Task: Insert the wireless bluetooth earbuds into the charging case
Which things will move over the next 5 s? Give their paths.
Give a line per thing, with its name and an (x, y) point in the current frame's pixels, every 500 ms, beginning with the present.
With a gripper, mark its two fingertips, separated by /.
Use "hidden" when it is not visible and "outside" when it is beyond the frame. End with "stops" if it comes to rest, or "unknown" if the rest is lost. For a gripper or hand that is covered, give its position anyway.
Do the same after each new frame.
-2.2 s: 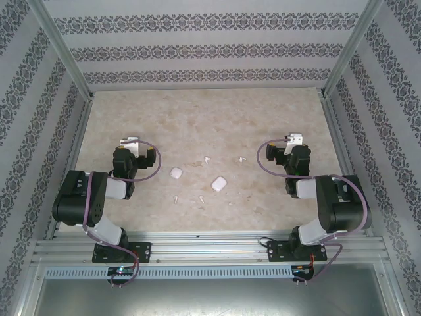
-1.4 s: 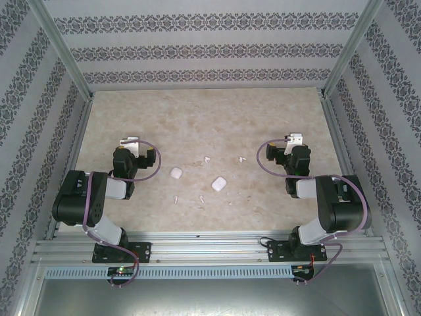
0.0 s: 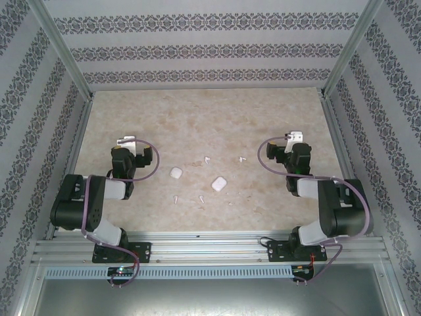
white charging case: (219, 184) (219, 184) (219, 184) (219, 184) (220, 183) (221, 174) (220, 161) (218, 153) (219, 152) (217, 149) (191, 130)
robot's left gripper: (123, 147)/(145, 146) (121, 129)/(143, 126) (159, 161)/(176, 160) (160, 169)/(176, 168) (158, 167)/(175, 165) (165, 160)/(179, 162) (189, 163)/(202, 171) (207, 152)/(217, 161) (211, 147)/(218, 152) (216, 148)/(218, 149) (190, 130)/(191, 130)
robot's right gripper: (273, 142)/(295, 143) (250, 130)/(272, 128) (213, 178)/(231, 166) (213, 186)/(229, 175) (214, 187)/(227, 179) (214, 182)/(227, 178) (212, 153)/(226, 156) (210, 148)/(223, 152) (211, 147)/(223, 152) (207, 146)/(222, 153) (214, 132)/(225, 136)

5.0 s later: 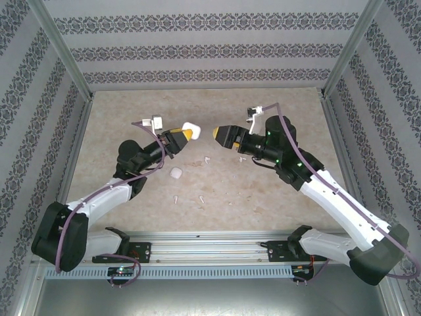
white charging case: (191, 130) (192, 125) (192, 125) (194, 132) (198, 142) (189, 152) (185, 153) stops
robot's left gripper: (190, 130)/(191, 131) (191, 123)/(191, 123) (191, 124)/(190, 125) (191, 130)/(190, 132) (174, 137)/(176, 149) (181, 150)/(181, 161) (184, 156)/(184, 160) (185, 156)/(185, 158) (185, 156)/(185, 158) (184, 157)/(184, 159) (185, 162)/(185, 164)
robot's right gripper: (214, 132)/(226, 136) (194, 130)/(199, 131) (194, 130)/(196, 130) (197, 135)/(197, 134) (203, 146)/(204, 144) (194, 155)/(195, 154) (190, 156)/(191, 154) (189, 156)/(190, 155) (186, 155)/(190, 150) (187, 152)/(192, 147) (189, 147)/(195, 143)

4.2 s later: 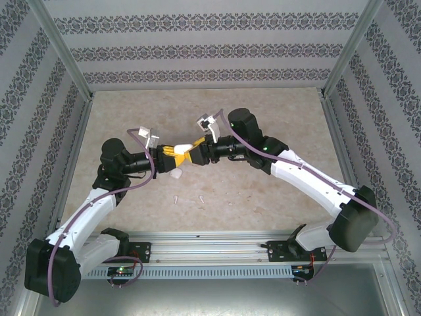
white charging case: (184, 151) (183, 154) (183, 156) (183, 158) (180, 158) (179, 160) (179, 161) (178, 162) (179, 163) (181, 162) (187, 156)
robot's left gripper: (184, 154)/(184, 156) (185, 161)/(185, 163) (184, 163)/(185, 165) (182, 163)/(183, 165) (179, 163)/(180, 165) (178, 165)/(179, 167) (178, 166)/(179, 168) (178, 167)/(179, 169) (177, 167)/(179, 169) (180, 168)/(181, 170) (189, 164)/(190, 166)
robot's right gripper: (186, 154)/(190, 149) (189, 147)/(195, 144) (189, 146)/(196, 143) (198, 144)/(208, 143) (201, 150)/(212, 152) (201, 156)/(212, 157) (203, 160)/(212, 160) (203, 159)/(210, 159) (205, 159)/(210, 160) (209, 156)/(213, 157) (205, 137)/(211, 137)

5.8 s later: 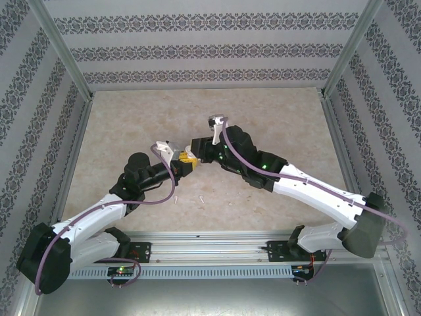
robot's right gripper: (192, 142)/(197, 141) (186, 145)/(191, 145) (185, 145)/(190, 144) (187, 146)/(191, 145) (187, 147)/(192, 146) (187, 146)/(191, 145) (185, 144)/(190, 143) (185, 144)/(190, 144) (186, 148)/(191, 147) stops

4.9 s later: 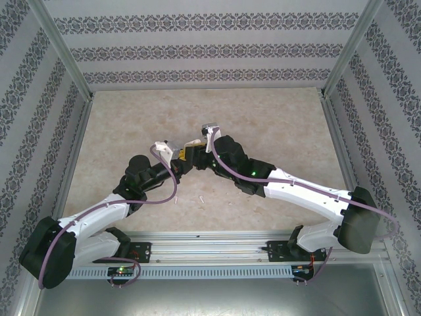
white charging case: (193, 148) (194, 148) (196, 146) (202, 146) (204, 146) (203, 147) (201, 151) (201, 156) (201, 157) (199, 157) (197, 157)
white earbud: hidden hidden hidden (206, 147) hidden hidden hidden (205, 157) (206, 158) (204, 157) (201, 158)
robot's left gripper: (193, 153)/(195, 155) (194, 153)/(196, 156) (195, 150)/(197, 152) (202, 151)/(203, 154) (203, 151)/(205, 154) (203, 153)/(205, 155) (200, 155)/(201, 157) (199, 162)/(200, 165) (199, 162)/(200, 165) (197, 161)/(198, 163) (195, 161)/(196, 164)
robot's right gripper: (186, 149)/(192, 148) (189, 151)/(196, 150) (193, 153)/(202, 152) (201, 153)/(208, 152) (200, 150)/(204, 150) (199, 150)/(202, 150) (218, 143)/(222, 144) (236, 148)/(242, 149) (240, 146)/(247, 148) (240, 154)/(247, 156) (236, 158)/(243, 160)

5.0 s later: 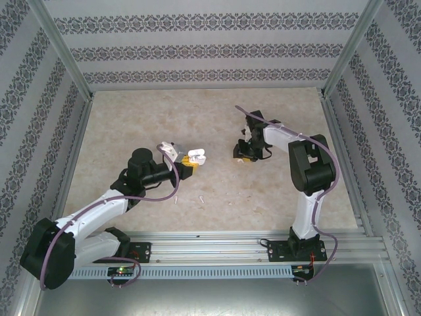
white earbud: (240, 160) (235, 163) (234, 163) (231, 157) (230, 152) (230, 152) (229, 154) (229, 158) stops
robot's right gripper: (236, 158)/(243, 160) (228, 165)/(236, 167) (229, 164)/(237, 167) (224, 157)/(232, 160) (224, 145)/(232, 148) (223, 144)/(231, 145) (224, 149)/(232, 150) (224, 160)/(232, 161) (226, 159)/(235, 160) (224, 157)/(232, 158) (223, 158)/(230, 159)

